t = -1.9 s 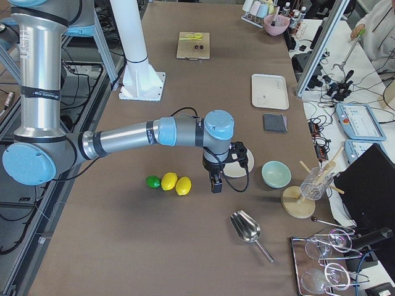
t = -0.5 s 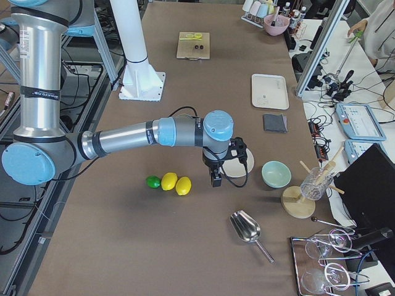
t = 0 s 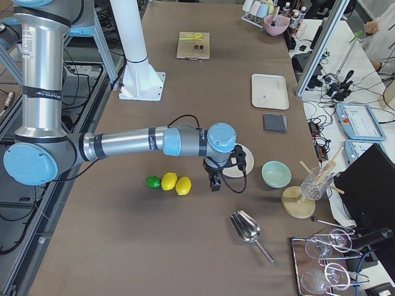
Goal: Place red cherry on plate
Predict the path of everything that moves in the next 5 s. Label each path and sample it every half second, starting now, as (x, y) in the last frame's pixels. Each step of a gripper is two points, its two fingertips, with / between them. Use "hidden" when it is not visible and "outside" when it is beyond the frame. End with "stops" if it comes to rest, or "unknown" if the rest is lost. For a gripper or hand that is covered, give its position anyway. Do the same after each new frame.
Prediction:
white round plate: (235, 160) (235, 160) (235, 160) (235, 160) (236, 158) (237, 156) (234, 127) (227, 102) (217, 94) (210, 88) (210, 88)
robot's left gripper: outside outside outside outside outside outside outside/(222, 1) (219, 15)/(219, 18) (208, 29)/(207, 31) (201, 38)/(201, 42) (200, 43)/(200, 47)
robot's right gripper: (208, 166)/(213, 186) (216, 181)/(218, 200) (228, 178)/(228, 195) (232, 170)/(231, 186) (232, 172)/(231, 184) (233, 173)/(233, 174) (234, 141)/(234, 142) (221, 105)/(221, 106) (210, 94)/(210, 94) (205, 94)/(204, 95) (208, 92)/(204, 99)

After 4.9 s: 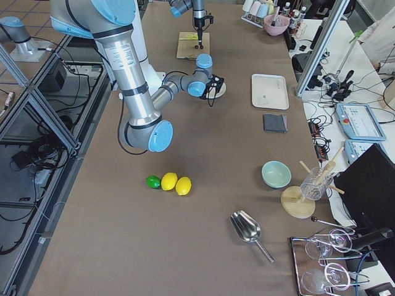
dark red cherry: (196, 47) (196, 47) (196, 47) (198, 50) (199, 53) (201, 58) (203, 75) (205, 90) stops
dark red cherry: (202, 47) (202, 47) (202, 47) (203, 50) (205, 53) (207, 57) (209, 75) (211, 89) stops
robot's left gripper: (200, 43)/(199, 46) (201, 46)/(201, 49) (201, 47)/(201, 49) (201, 48)/(201, 49) (202, 50)/(202, 50) (206, 58)/(206, 58) (209, 78)/(210, 79) (210, 83)/(211, 85) (212, 67)/(213, 70) (223, 37)/(220, 43) (231, 9)/(226, 15)
robot's right gripper: (208, 92)/(204, 99) (209, 89)/(204, 101) (212, 90)/(206, 102) (220, 97)/(216, 110) (226, 111)/(224, 126) (222, 135)/(223, 151) (216, 153)/(218, 170) (213, 160)/(215, 178) (214, 161)/(216, 179) (215, 163)/(218, 181) (215, 164)/(218, 182)

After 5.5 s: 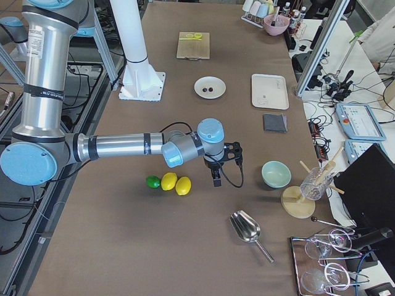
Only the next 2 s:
robot's right gripper: (215, 165)/(218, 183) (212, 172)/(215, 192) (208, 180)/(211, 202) (207, 182)/(209, 204) (206, 183)/(209, 204)

